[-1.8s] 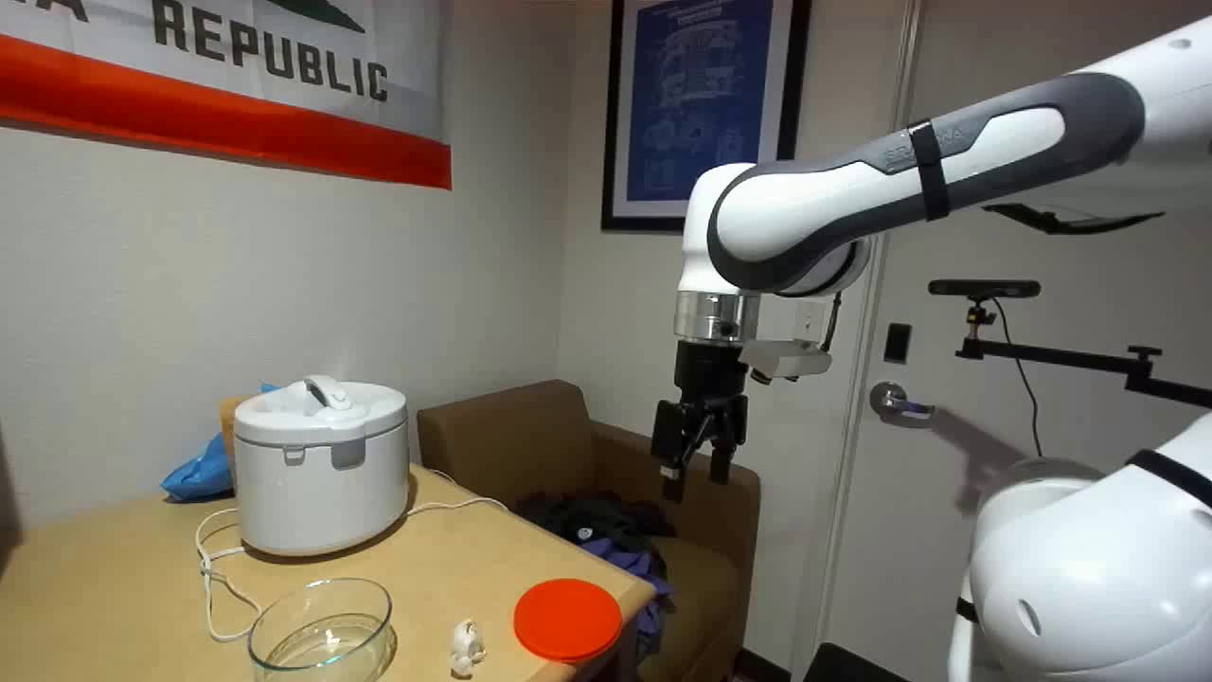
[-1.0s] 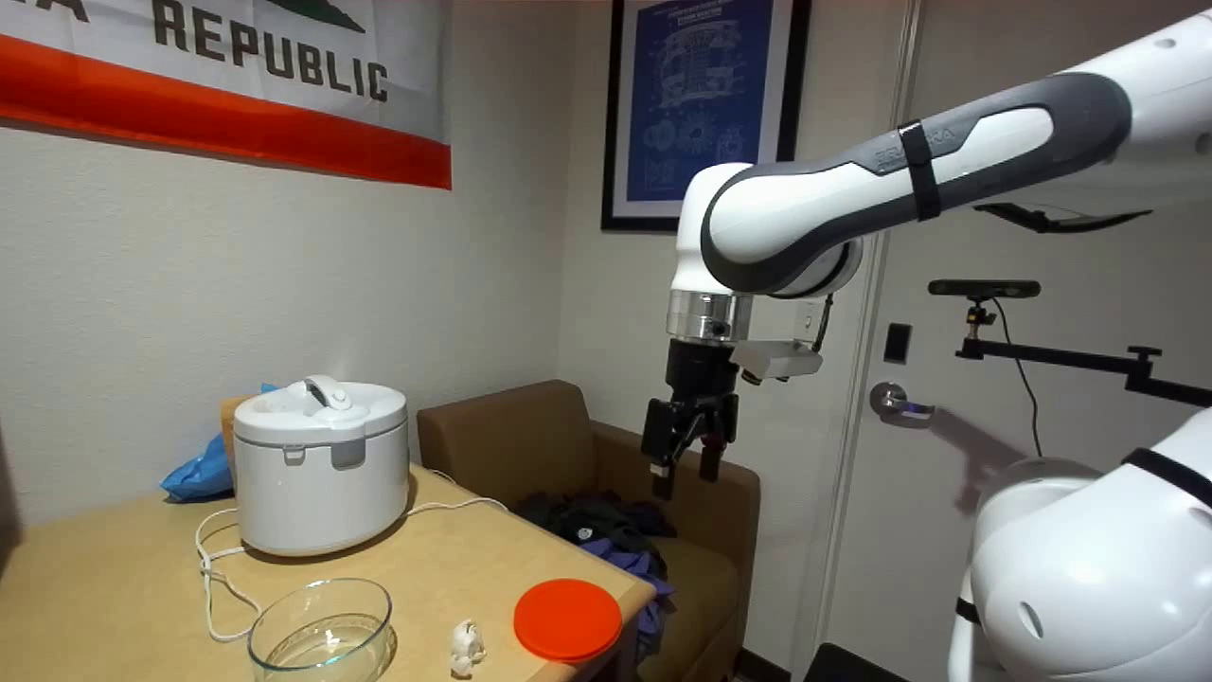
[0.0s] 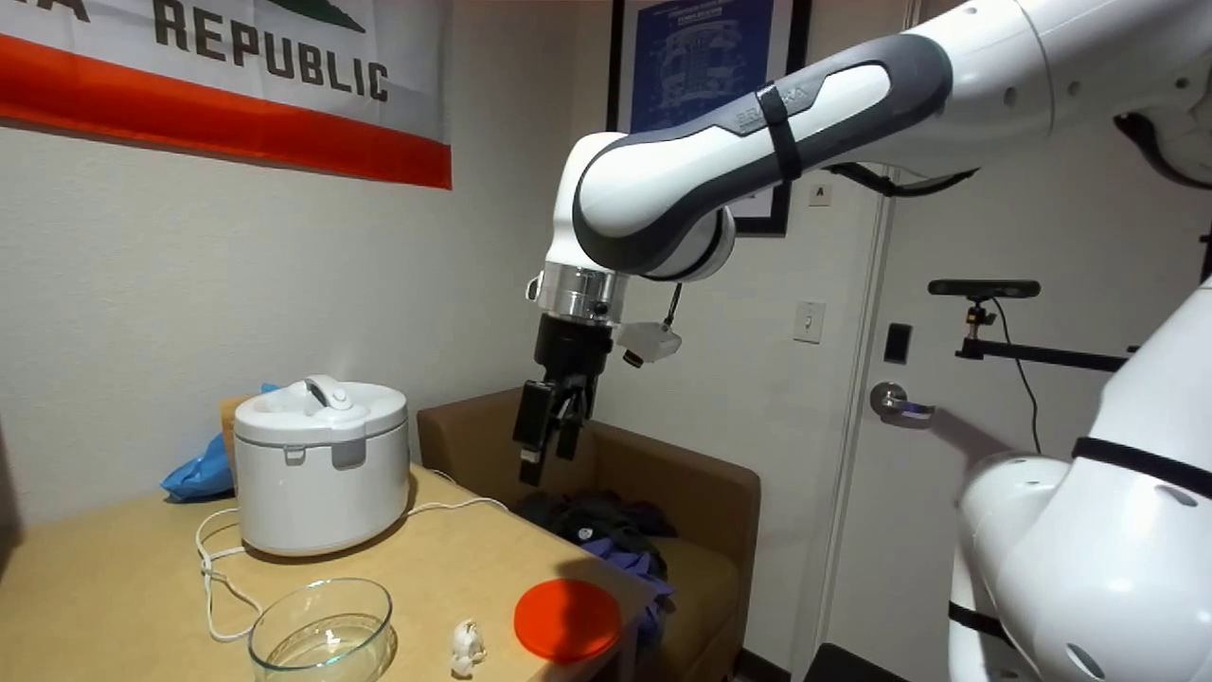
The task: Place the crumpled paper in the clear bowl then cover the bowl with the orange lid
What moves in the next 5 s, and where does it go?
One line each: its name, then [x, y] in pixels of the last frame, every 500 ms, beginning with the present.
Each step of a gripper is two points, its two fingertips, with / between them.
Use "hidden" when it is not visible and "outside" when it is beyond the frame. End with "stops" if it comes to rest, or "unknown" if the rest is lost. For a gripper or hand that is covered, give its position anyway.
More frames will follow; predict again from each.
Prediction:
gripper: [561, 457]/[529, 481] [552, 478]/[520, 504] [530, 539]/[500, 571] [505, 573]/[476, 612] [486, 573]/[452, 609] [480, 582]/[445, 620] [468, 607]/[427, 645] [467, 590]/[422, 622] [491, 597]/[446, 626] [499, 625]/[451, 655] [491, 630]/[442, 659]

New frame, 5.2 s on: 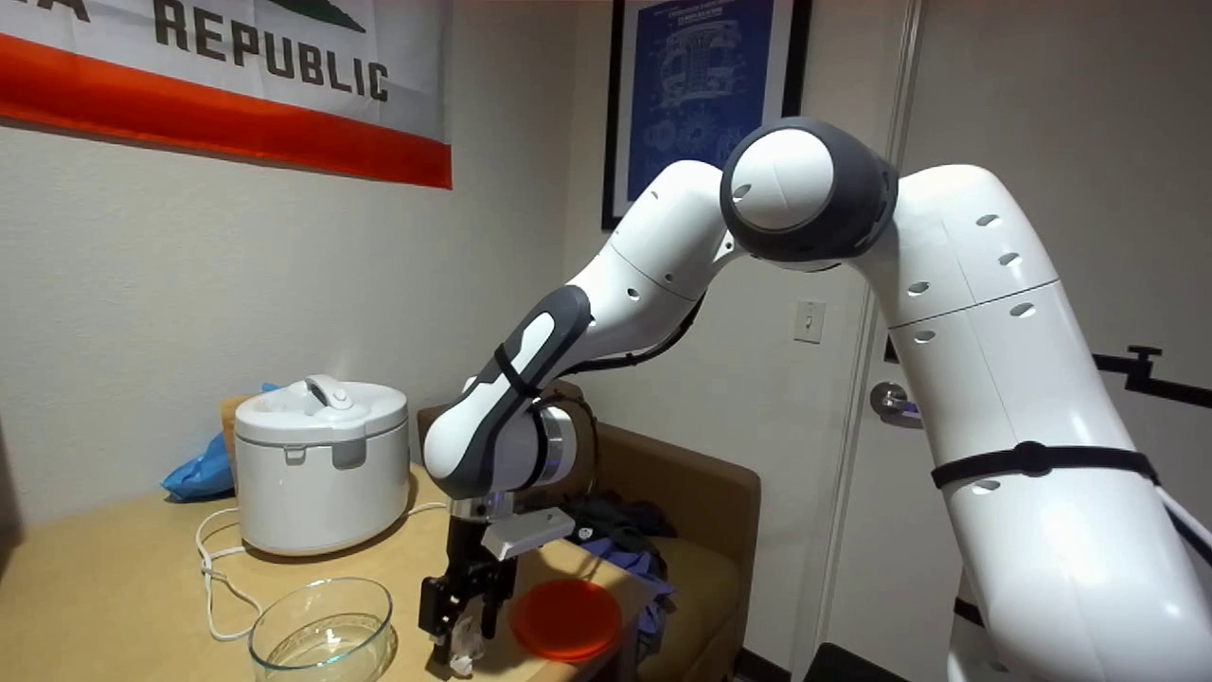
crumpled white paper: [464, 646] [464, 648] [458, 646] [445, 650] [443, 652] [443, 652] [443, 652] [443, 652] [441, 652] [431, 609] [403, 616]
gripper: [487, 633]/[444, 658] [480, 640]/[456, 653] [471, 636]/[452, 647] [436, 606]/[418, 616] [443, 586]/[402, 609] [457, 616]/[415, 643] [470, 630]/[430, 657] [467, 652]/[438, 672] [457, 650]/[438, 662] [444, 616]/[423, 628] [425, 564]/[403, 574]

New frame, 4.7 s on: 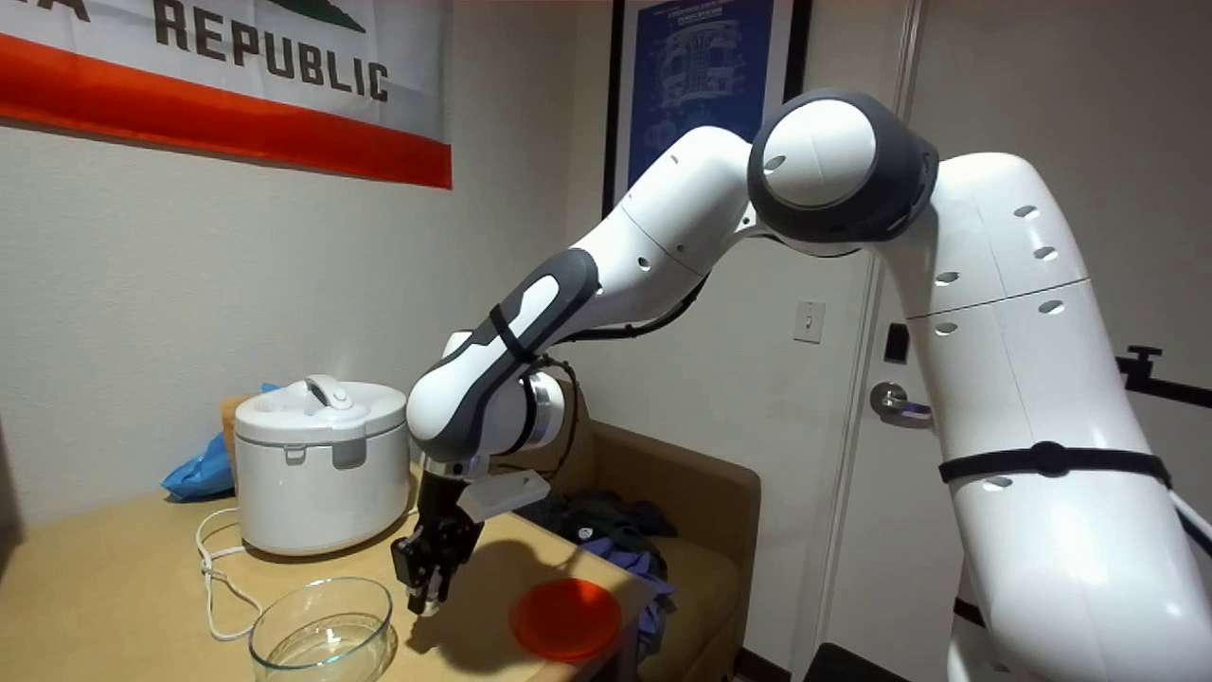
crumpled white paper: [428, 595] [390, 626] [352, 657] stops
gripper: [439, 598]/[418, 610] [411, 551]/[389, 563] [368, 559]/[347, 574] [374, 579]/[352, 594] [454, 552]/[414, 575] [557, 577]/[502, 592] [597, 617]/[537, 620] [587, 615]/[527, 616] [573, 608]/[511, 597] [596, 617]/[536, 596] [614, 647]/[555, 619]

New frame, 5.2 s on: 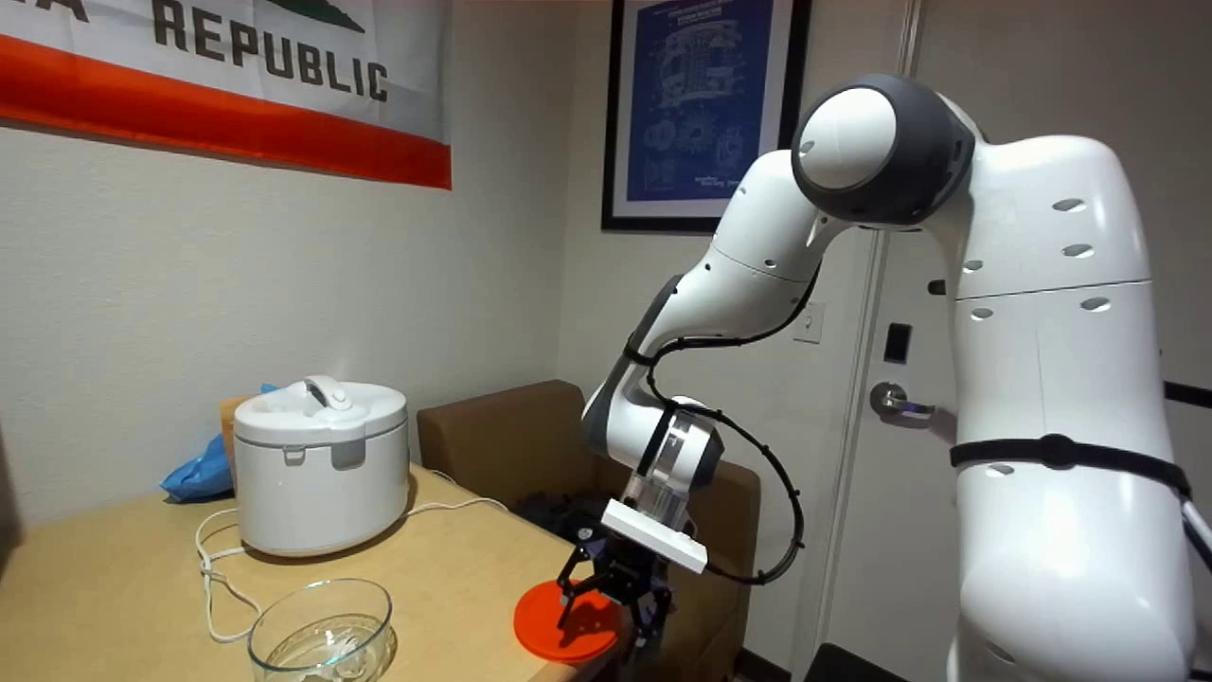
orange lid: [566, 619] [566, 619] [552, 619] [537, 616] [529, 593] [507, 566] [464, 530] [421, 543] [417, 549] [408, 547] [371, 532]
gripper: [623, 657]/[565, 627] [627, 660]/[572, 627] [599, 655]/[572, 637] [586, 634]/[577, 628] [573, 595]/[568, 591] [553, 569]/[547, 565] [517, 533]/[511, 529] [472, 533]/[467, 530] [469, 536]/[465, 534] [460, 538]/[456, 536] [426, 517]/[422, 515]

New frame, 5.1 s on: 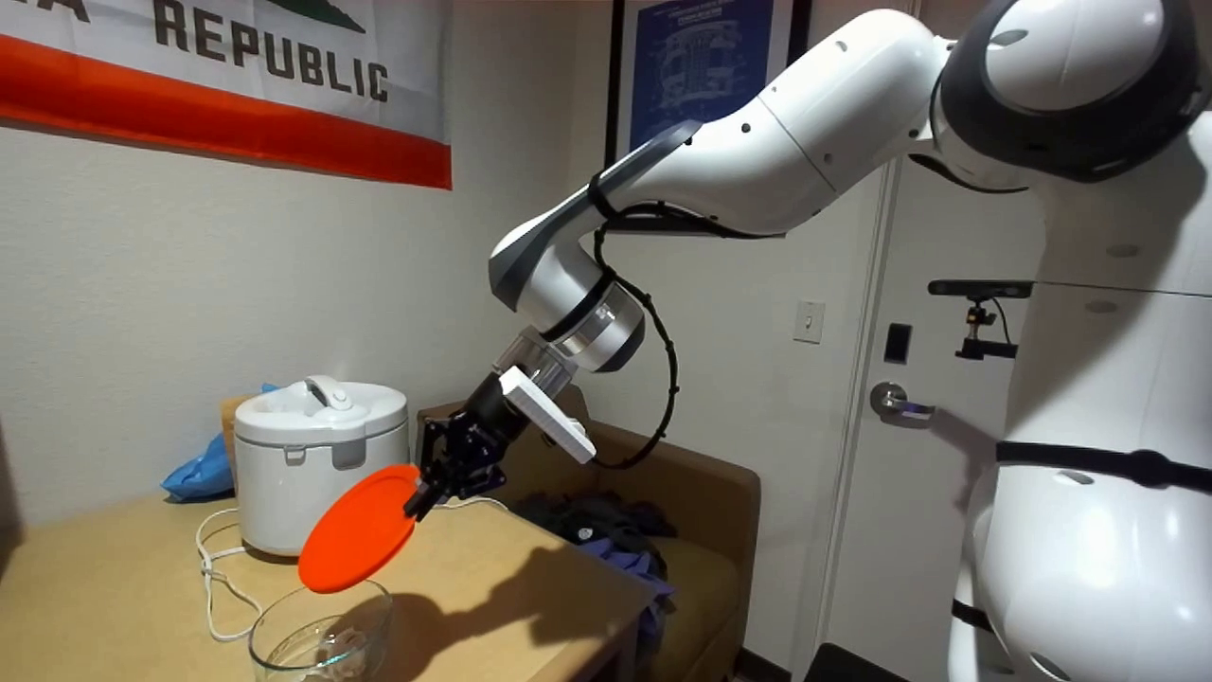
orange lid: [360, 529] [333, 559] [327, 583] [326, 580] [319, 589] [306, 598] [307, 592] [315, 598] [317, 606] [321, 611] [326, 614]
gripper: [416, 516]/[413, 514] [391, 542]/[387, 539] [383, 568]/[379, 566] [384, 563]/[380, 560] [378, 569]/[374, 566] [365, 581]/[361, 578] [362, 574]/[359, 571] [376, 586]/[372, 583] [377, 593]/[374, 590] [381, 603]/[378, 600] [386, 606]/[383, 603]

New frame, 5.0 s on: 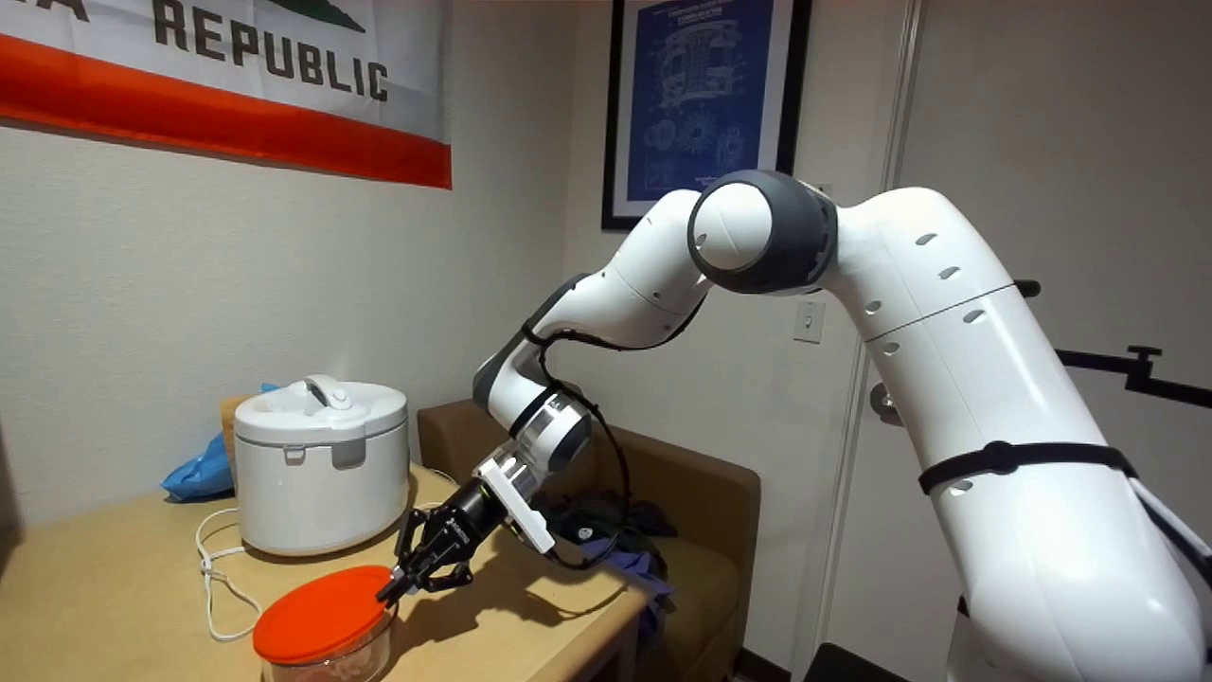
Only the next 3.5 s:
gripper: [386, 606]/[383, 603] [395, 608]/[384, 596] [420, 613]/[386, 573] [440, 592]/[400, 545] [480, 562]/[431, 521] [517, 557]/[454, 534] [549, 554]/[483, 548] [572, 543]/[508, 547]

